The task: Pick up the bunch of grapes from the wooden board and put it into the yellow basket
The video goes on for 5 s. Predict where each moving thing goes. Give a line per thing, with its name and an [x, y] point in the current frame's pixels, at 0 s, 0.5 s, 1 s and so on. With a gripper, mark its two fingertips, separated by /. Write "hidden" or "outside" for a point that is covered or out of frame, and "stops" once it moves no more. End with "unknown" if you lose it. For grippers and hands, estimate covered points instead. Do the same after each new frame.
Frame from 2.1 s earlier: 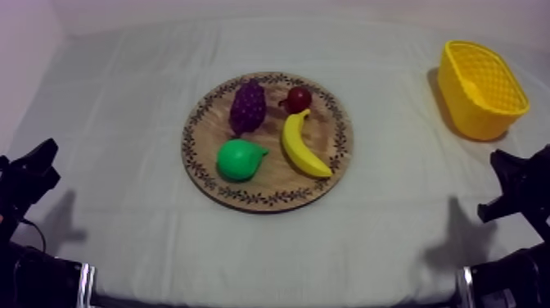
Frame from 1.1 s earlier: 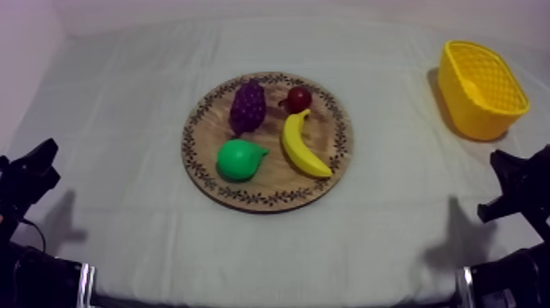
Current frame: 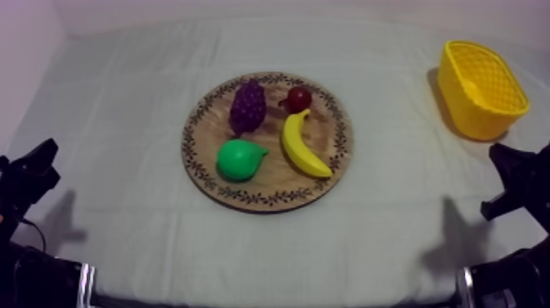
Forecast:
robot's right gripper: [498, 153]/[498, 153] [504, 108]/[504, 108] [474, 31]/[474, 31] outside outside outside [262, 19]/[264, 19] [231, 48]/[273, 35] [223, 55]/[273, 43] [227, 83]/[270, 71] [227, 99]/[267, 87]

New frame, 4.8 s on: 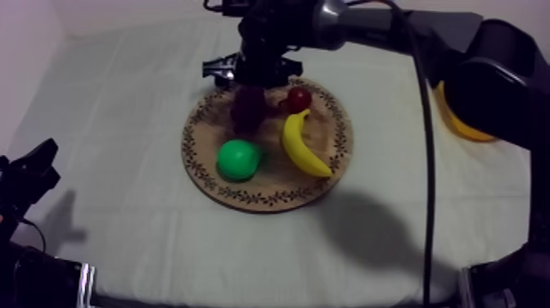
purple bunch of grapes: [248, 108] [248, 108] [257, 90] [298, 35] hidden hidden [506, 1] [510, 19] [498, 46] [490, 66] [482, 86]
robot's right gripper: [227, 91]/[268, 79] [227, 108]/[264, 95] [235, 97]/[266, 86] [271, 34]/[305, 25] outside outside outside [495, 7]/[521, 4] [483, 38]/[509, 35] [473, 66]/[498, 62] [477, 49]/[513, 49]

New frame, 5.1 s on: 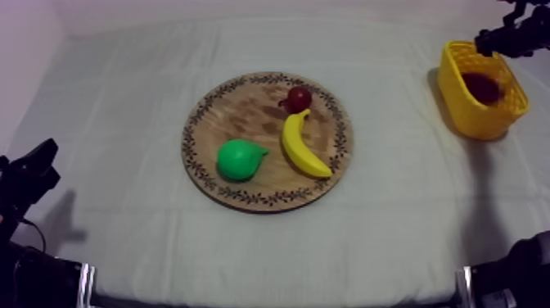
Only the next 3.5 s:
robot's right gripper: [479, 47]/[515, 48] [503, 34]/[537, 34] [519, 34]/outside [515, 86]/[548, 78] [512, 133]/[524, 130] [509, 157]/[510, 157] [505, 160]/[507, 159] [500, 160]/[500, 160]

